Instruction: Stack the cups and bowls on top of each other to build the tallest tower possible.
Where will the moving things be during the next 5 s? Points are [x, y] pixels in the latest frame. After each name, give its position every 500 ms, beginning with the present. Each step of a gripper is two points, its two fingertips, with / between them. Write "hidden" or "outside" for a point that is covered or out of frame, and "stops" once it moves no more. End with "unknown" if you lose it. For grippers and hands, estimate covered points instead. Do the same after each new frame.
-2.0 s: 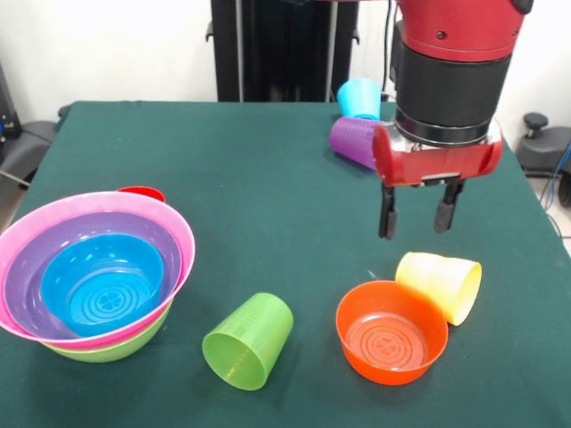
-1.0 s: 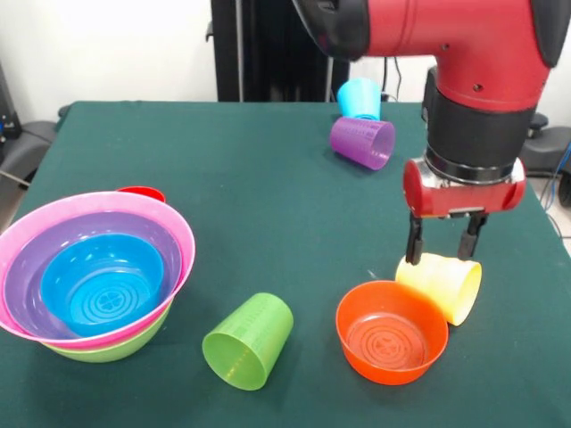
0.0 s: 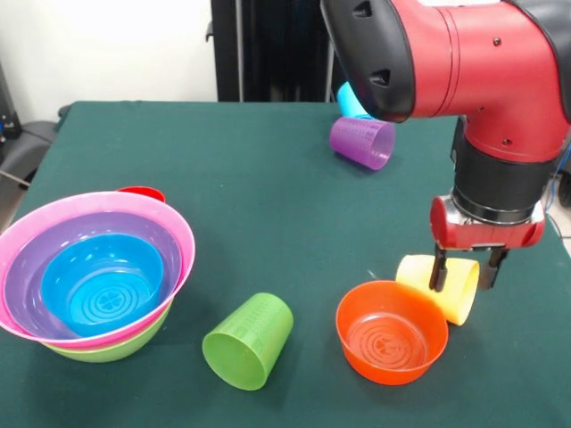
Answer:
yellow cup: [439, 286] [436, 288] [433, 285] [435, 284] [444, 286] [449, 284] [451, 280] stops
gripper: [483, 289]/[447, 290] [463, 292]/[427, 292] [455, 292]/[420, 291] [453, 289]/[418, 288] [437, 272]/[398, 269] [398, 269]/[357, 265] [408, 268]/[367, 264] [451, 256]/[411, 253] [469, 250]/[430, 248] [476, 270]/[438, 268] [466, 290]/[429, 288]

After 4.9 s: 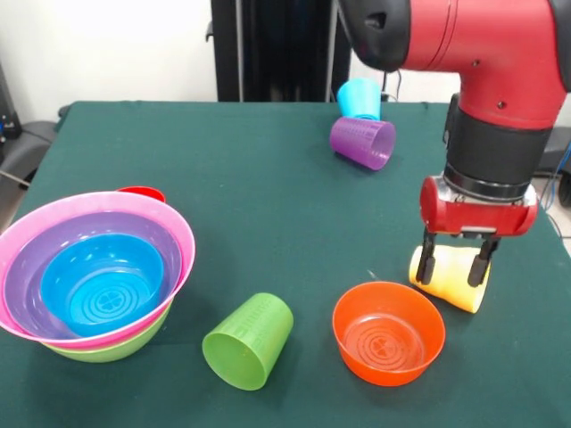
yellow cup: [451, 277] [451, 274] [455, 264] [455, 256] [451, 249] [448, 242] stops
gripper: [470, 285]/[433, 283] [460, 293]/[424, 290] [474, 287]/[439, 284] [500, 279]/[465, 274] [490, 275]/[455, 269] [481, 256]/[447, 250] [495, 235]/[461, 229] [498, 230]/[463, 224] [491, 221]/[457, 216] [479, 219]/[446, 213] [480, 225]/[446, 219]

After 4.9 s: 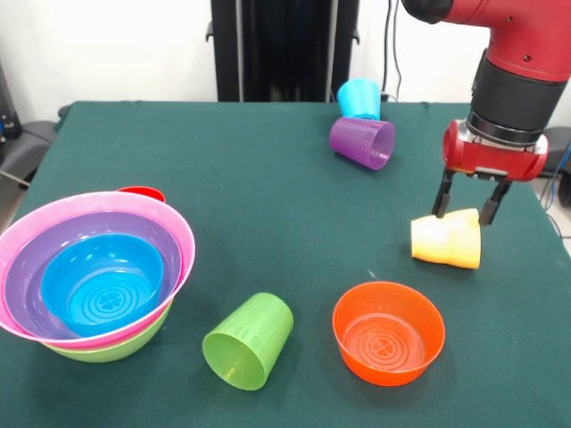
yellow cup: [448, 239] [448, 239] [448, 239] [448, 239] [448, 239] [447, 239] [445, 237] [442, 234] [439, 230] stops
gripper: [480, 225]/[446, 219] [472, 230]/[439, 224] [480, 229]/[447, 222] [500, 223]/[466, 217] [514, 223]/[480, 217] [512, 238]/[478, 232] [507, 241]/[473, 235] [506, 238]/[473, 232] [499, 230]/[466, 224] [491, 222]/[459, 215] [481, 215]/[448, 208]

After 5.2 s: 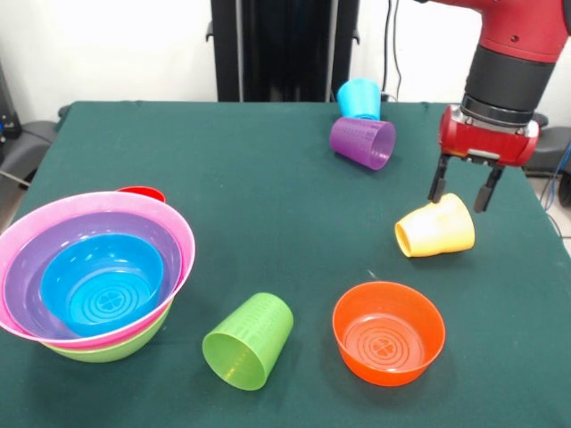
gripper: [475, 212]/[442, 205] [465, 212]/[432, 204] [465, 212]/[432, 204] [469, 207]/[435, 200] [470, 204]/[436, 197] [463, 208]/[430, 200] [462, 217]/[429, 209] [469, 214]/[436, 206] [485, 209]/[453, 202] [486, 210]/[454, 203] [468, 216]/[437, 208]

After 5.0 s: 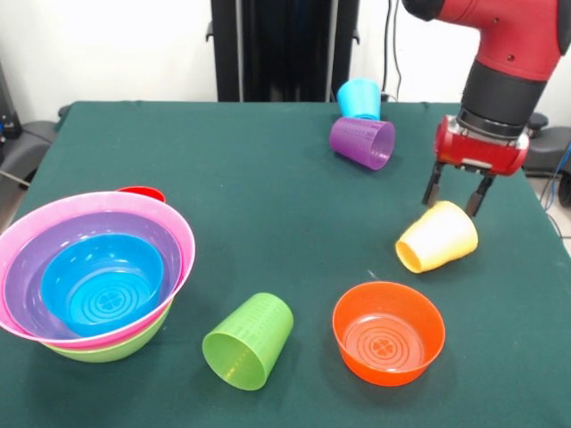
yellow cup: [438, 237] [426, 230] [427, 235] [434, 250] [442, 271] [444, 284] stops
gripper: [471, 215]/[440, 207] [450, 222]/[421, 214] [435, 223]/[418, 218] [427, 223]/[427, 223] [432, 227]/[432, 227] [432, 227]/[432, 227] [443, 230]/[418, 222] [449, 234]/[419, 226] [472, 249]/[441, 241] [498, 262]/[465, 254] [509, 269]/[475, 261]

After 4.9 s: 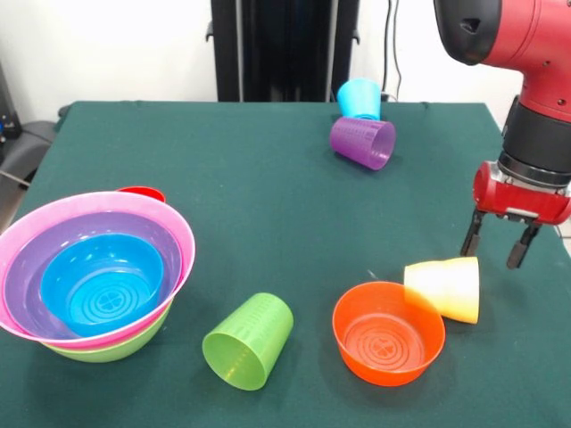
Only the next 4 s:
yellow cup: [443, 289] [443, 289] [443, 290] [432, 293] [427, 294] [428, 294] [424, 299] [449, 302] [456, 302]
orange bowl: [388, 333] [388, 333] [388, 333] [382, 342] [378, 347] [378, 348] [375, 358] [375, 372] [375, 374]
gripper: [509, 269]/[475, 261] [506, 269]/[473, 261] [497, 271]/[463, 263] [470, 277]/[437, 268] [460, 279]/[426, 269] [459, 280]/[425, 270] [445, 284]/[414, 275] [427, 285]/[427, 285] [426, 284]/[426, 284]

